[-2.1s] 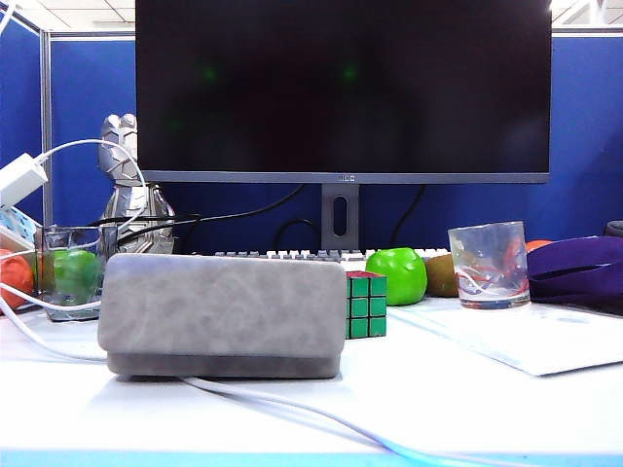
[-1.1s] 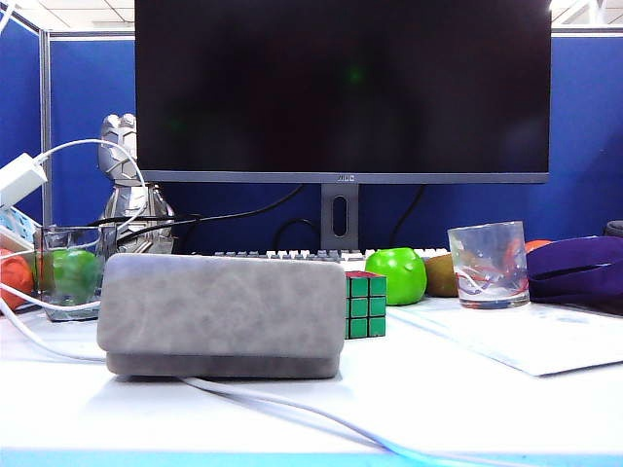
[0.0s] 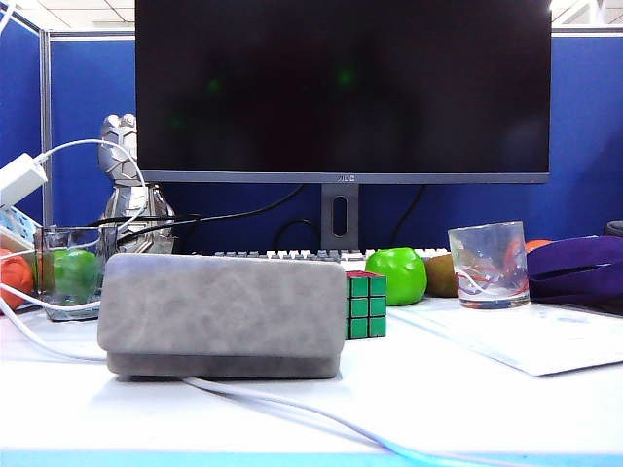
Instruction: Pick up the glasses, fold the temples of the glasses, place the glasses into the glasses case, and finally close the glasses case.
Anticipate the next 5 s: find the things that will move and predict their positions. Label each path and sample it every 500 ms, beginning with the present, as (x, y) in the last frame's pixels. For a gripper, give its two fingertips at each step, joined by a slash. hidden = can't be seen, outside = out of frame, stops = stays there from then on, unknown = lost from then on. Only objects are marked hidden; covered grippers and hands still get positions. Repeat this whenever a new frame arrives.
black-framed glasses: hidden hidden (319, 56) (310, 157) (309, 229) (319, 251) (321, 254) (322, 255) (316, 250) (306, 259) (320, 254)
gray glasses case: (223, 316) (223, 316) (223, 316) (223, 316) (223, 317) (223, 319) (224, 318) (233, 320) (258, 327) (277, 337) (280, 339)
robot's left gripper: outside outside outside (188, 49)/(192, 47) (135, 122)/(139, 120) (145, 193)/(149, 190) (138, 236)/(142, 232) (137, 314)/(141, 312) (172, 301)/(176, 300) (203, 274)/(206, 273) (201, 275)/(205, 274)
robot's right gripper: outside outside (310, 56)/(312, 59) (275, 193)/(277, 195) (294, 225)/(296, 226) (306, 246)/(308, 248) (311, 254)/(313, 255) (315, 257)/(316, 258) (298, 241)/(300, 243) (272, 256)/(275, 259) (304, 242)/(306, 246)

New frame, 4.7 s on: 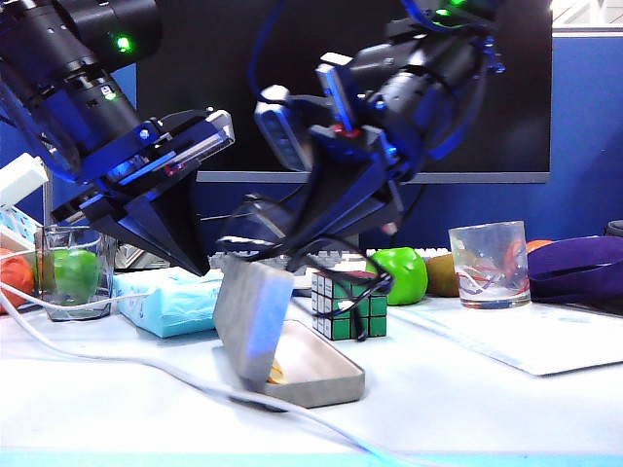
black-framed glasses: (307, 261) (324, 256) (306, 297) (295, 322) (294, 331) (295, 337) stops
robot's left gripper: (202, 275)/(205, 274) (201, 276)/(204, 274) (197, 279)/(201, 278) (197, 279)/(201, 278) (197, 279)/(201, 278) (197, 279)/(201, 278) (197, 279)/(201, 278) (197, 279)/(200, 278) (203, 278)/(207, 276) (238, 260)/(241, 258) (245, 266)/(248, 264)
robot's right gripper: (286, 252)/(289, 256) (304, 240)/(307, 243) (294, 278)/(297, 282) (281, 305)/(284, 309) (277, 325)/(282, 331) (258, 302)/(286, 337) (270, 313)/(302, 346) (284, 303)/(322, 335) (341, 330)/(341, 330) (341, 360)/(341, 360) (325, 356)/(326, 356)

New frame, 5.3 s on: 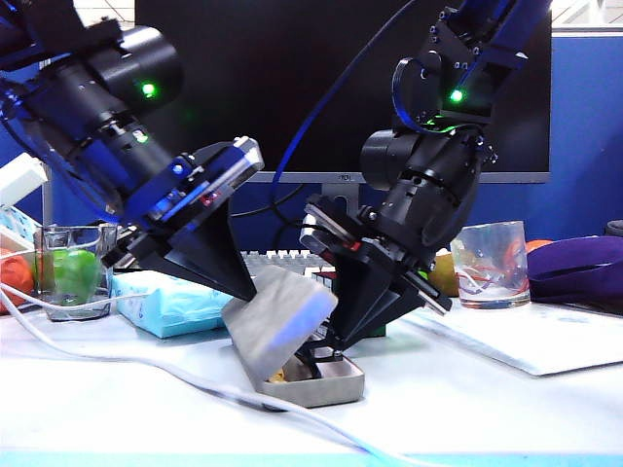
black-framed glasses: (296, 341) (287, 338) (297, 335) (293, 336) (276, 337) (277, 336) (277, 338) (276, 339) (276, 341) hidden hidden
gray glasses case: (289, 341) (279, 337) (291, 330) (287, 330) (262, 334) (259, 331) (263, 333) (265, 334) (268, 338) (269, 348) (270, 350)
robot's left gripper: (249, 302)/(253, 301) (260, 291)/(263, 290) (281, 273)/(284, 271) (273, 279)/(276, 277) (245, 292)/(248, 290) (247, 258)/(250, 256) (258, 266)/(262, 264) (271, 267)/(274, 265) (291, 276)/(294, 274) (300, 304)/(303, 302) (277, 218)/(281, 217)
robot's right gripper: (325, 356)/(325, 357) (326, 357)/(327, 357) (327, 357)/(328, 357) (327, 357)/(327, 357) (328, 355)/(328, 355) (326, 347)/(326, 347) (326, 347)/(326, 347) (325, 347)/(326, 347) (325, 347)/(325, 347) (318, 341)/(318, 341) (340, 249)/(340, 249)

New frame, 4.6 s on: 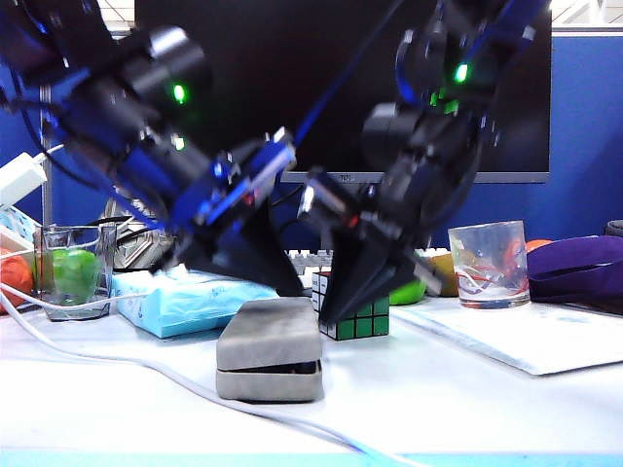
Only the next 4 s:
robot's left gripper: (299, 298)/(302, 296) (268, 201)/(271, 200) (218, 42)/(221, 40) outside outside (38, 175)/(41, 173) outside outside outside
robot's right gripper: (320, 329)/(321, 329) (340, 232)/(340, 232) (375, 20)/(375, 20) outside (621, 84)/(621, 84) outside outside outside outside

